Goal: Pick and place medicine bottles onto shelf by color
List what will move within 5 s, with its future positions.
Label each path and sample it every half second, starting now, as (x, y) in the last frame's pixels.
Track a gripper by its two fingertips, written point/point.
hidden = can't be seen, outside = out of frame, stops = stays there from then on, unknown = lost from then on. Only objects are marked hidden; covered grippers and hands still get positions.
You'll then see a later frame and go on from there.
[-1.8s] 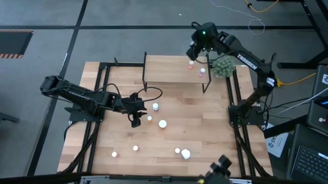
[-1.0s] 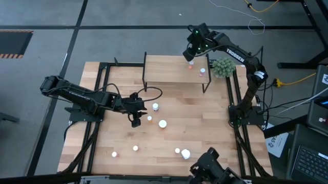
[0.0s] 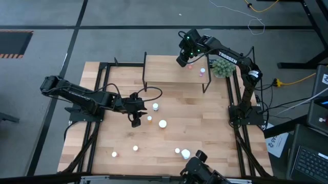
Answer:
robot's left gripper: (148, 110)/(148, 113) (148, 110)/(148, 113) (148, 110)/(148, 113) (148, 110)/(148, 113) (136, 131)/(136, 133) (112, 162)/(113, 164) (109, 166)/(110, 168) (120, 179)/(119, 180) (127, 174)/(127, 176) (120, 155)/(121, 157) (126, 156)/(127, 158)
robot's right gripper: (179, 58)/(182, 55) (179, 58)/(182, 55) (176, 49)/(180, 46) (183, 72)/(184, 68) (187, 102)/(185, 97) (191, 112)/(190, 107) (191, 115)/(190, 110) (192, 119)/(190, 114) stops

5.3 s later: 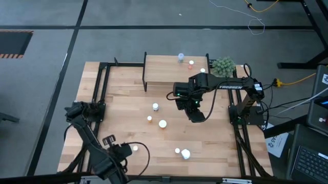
robot's left gripper: (120, 149)/(121, 151) (133, 143)/(134, 145) (137, 144)/(137, 146) (134, 142)/(134, 144) (133, 142)/(134, 144) (133, 145)/(135, 149) (136, 146)/(139, 151) stops

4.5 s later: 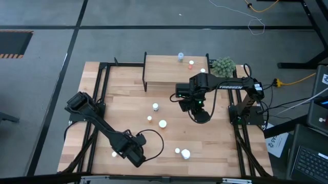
robot's left gripper: (136, 145)/(138, 150) (136, 145)/(139, 150) (136, 146)/(138, 150) (140, 138)/(141, 141) (149, 102)/(151, 105) (153, 66)/(155, 68) (153, 64)/(155, 66) (149, 69)/(151, 71) (151, 71)/(153, 74) stops
robot's right gripper: (196, 120)/(193, 115) (196, 120)/(193, 115) (196, 120)/(193, 115) (203, 117)/(201, 112) (213, 117)/(208, 111) (208, 112)/(205, 106) (207, 116)/(206, 110) (205, 120)/(205, 115) (205, 124)/(205, 119) (205, 128)/(205, 123) (205, 129)/(205, 123)

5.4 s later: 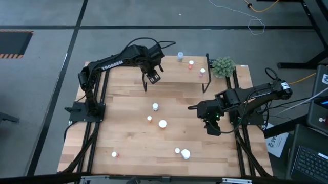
robot's left gripper: (151, 71)/(154, 75) (151, 69)/(153, 73) (153, 68)/(156, 72) (166, 68)/(168, 72) (156, 95)/(156, 101) (154, 110)/(152, 115) (155, 106)/(154, 111) (156, 102)/(155, 107) (157, 103)/(156, 108) stops

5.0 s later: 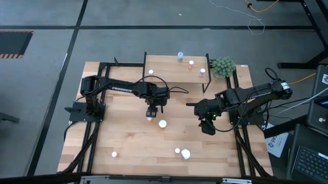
robot's left gripper: (157, 103)/(156, 109) (157, 103)/(156, 109) (160, 100)/(159, 105) (169, 67)/(169, 73) (155, 49)/(156, 53) (151, 57)/(153, 60) (150, 57)/(152, 61) (151, 56)/(153, 61) (153, 51)/(156, 57) (154, 91)/(153, 97) (139, 107)/(138, 112)
robot's right gripper: (199, 126)/(199, 121) (199, 126)/(200, 121) (200, 127)/(200, 121) (200, 127)/(200, 121) (200, 127)/(200, 121) (200, 127)/(200, 121) (200, 127)/(200, 121) (200, 127)/(200, 121) (200, 127)/(200, 121) (200, 127)/(200, 121) (203, 133)/(203, 127)

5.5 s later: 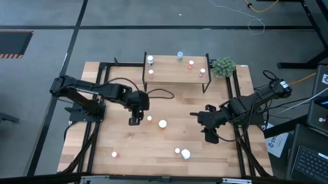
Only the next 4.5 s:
orange bottle with white cap: (150, 119) (150, 119) hidden hidden hidden hidden hidden (167, 78) (162, 66) (162, 70)
robot's left gripper: (145, 110)/(144, 115) (150, 112)/(150, 117) (153, 115)/(153, 122) (152, 114)/(152, 121) (151, 116)/(151, 122) (151, 116)/(151, 122) (153, 114)/(153, 117) (167, 74)/(167, 77) (163, 65)/(164, 68) (159, 70)/(159, 73)

